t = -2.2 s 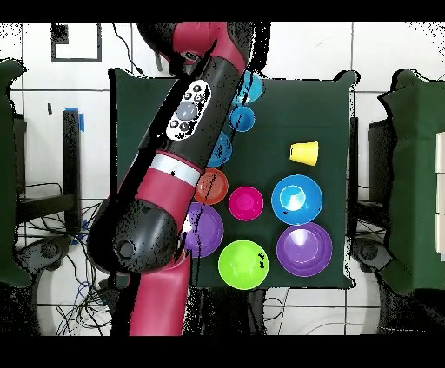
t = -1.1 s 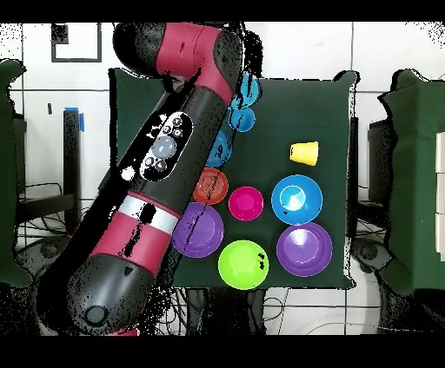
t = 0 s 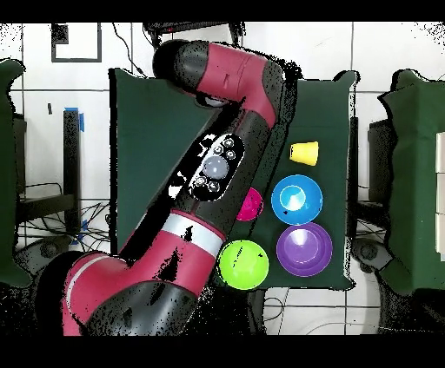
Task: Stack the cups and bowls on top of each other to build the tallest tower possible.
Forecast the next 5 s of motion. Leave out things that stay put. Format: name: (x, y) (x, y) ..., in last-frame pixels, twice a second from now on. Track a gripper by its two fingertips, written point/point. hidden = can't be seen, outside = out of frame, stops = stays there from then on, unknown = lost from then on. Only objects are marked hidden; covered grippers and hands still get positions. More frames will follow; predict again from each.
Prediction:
light blue bowl: hidden hidden hidden hidden hidden hidden (253, 85) (252, 81) (250, 82) (248, 83) (245, 87)
gripper: (238, 88)/(238, 88) (238, 97)/(238, 97) (234, 103)/(234, 103) (232, 104)/(232, 104) (232, 101)/(232, 101) (233, 95)/(233, 95) (232, 87)/(232, 87) (230, 83)/(230, 83) (229, 83)/(229, 83) (226, 85)/(226, 85) (220, 89)/(220, 89)

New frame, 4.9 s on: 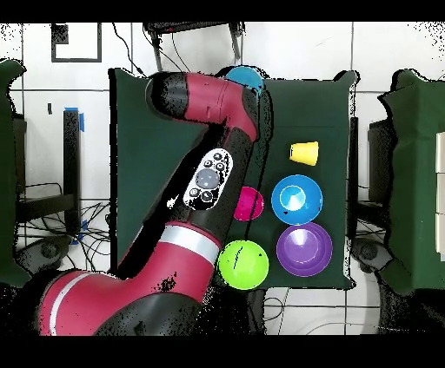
light blue bowl: (245, 85) (244, 92) (249, 94) (252, 96) (252, 100) (252, 102) (252, 105) (251, 107) (246, 108) (241, 109) (241, 109)
gripper: (222, 88)/(222, 88) (222, 95)/(222, 95) (229, 95)/(229, 95) (231, 98)/(231, 98) (232, 102)/(232, 102) (232, 103)/(232, 103) (233, 107)/(233, 107) (231, 108)/(231, 108) (226, 110)/(226, 110) (222, 110)/(222, 110) (222, 110)/(222, 110)

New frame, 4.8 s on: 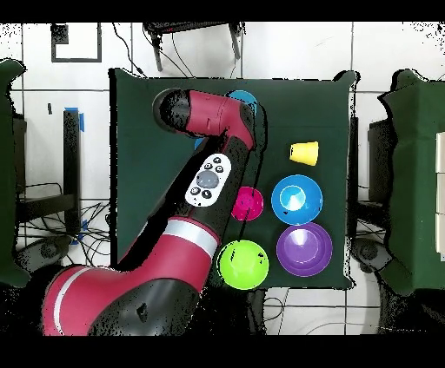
light blue bowl: (240, 108) (242, 109) (245, 114) (248, 120) (249, 123) (248, 122) (248, 122) (249, 121) (249, 120) (251, 117) (250, 114)
gripper: (221, 111)/(221, 111) (223, 111)/(223, 111) (227, 115)/(227, 115) (229, 122)/(229, 122) (230, 124)/(230, 124) (229, 124)/(229, 124) (229, 122)/(229, 122) (229, 122)/(229, 122) (231, 120)/(231, 120) (232, 117)/(232, 117) (231, 114)/(231, 114)

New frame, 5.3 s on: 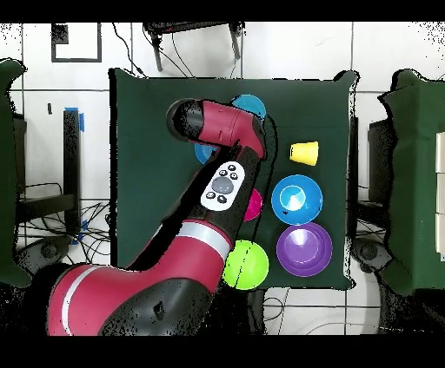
gripper: (228, 114)/(228, 114) (227, 114)/(227, 114) (226, 114)/(229, 114) (221, 115)/(234, 113) (221, 112)/(234, 110) (219, 107)/(232, 105) (212, 102)/(225, 99) (203, 104)/(217, 102) (187, 106)/(201, 105) (186, 124)/(200, 124) (187, 133)/(201, 134)

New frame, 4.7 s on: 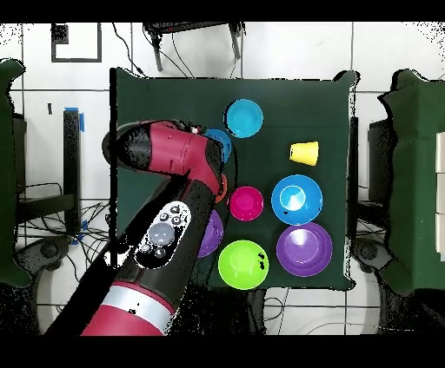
gripper: (188, 128)/(202, 129) (185, 136)/(199, 137) (178, 144)/(191, 145) (180, 149)/(192, 150) (187, 153)/(199, 153) (187, 152)/(200, 153) (188, 151)/(200, 152) (193, 152)/(205, 153) (196, 153)/(208, 154) (196, 153)/(208, 154) (198, 154)/(204, 154)

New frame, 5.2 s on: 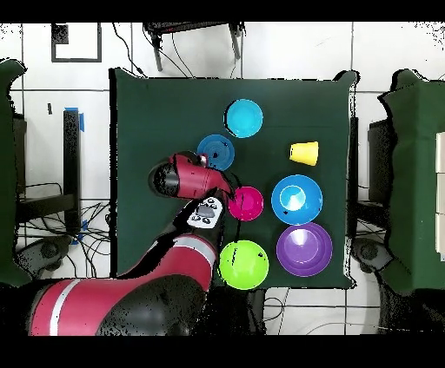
translucent dark blue bowl: (216, 153) (207, 153) (202, 151) (194, 151) (183, 156) (175, 140) (175, 110) hidden hidden hidden hidden
gripper: (200, 154)/(200, 154) (193, 154)/(193, 154) (187, 152)/(187, 152) (180, 152)/(180, 152) (168, 155)/(168, 155) (159, 140)/(159, 140) (157, 108)/(157, 108) (166, 88)/(166, 88) (168, 74)/(168, 74) (169, 63)/(169, 63) (195, 62)/(195, 62)

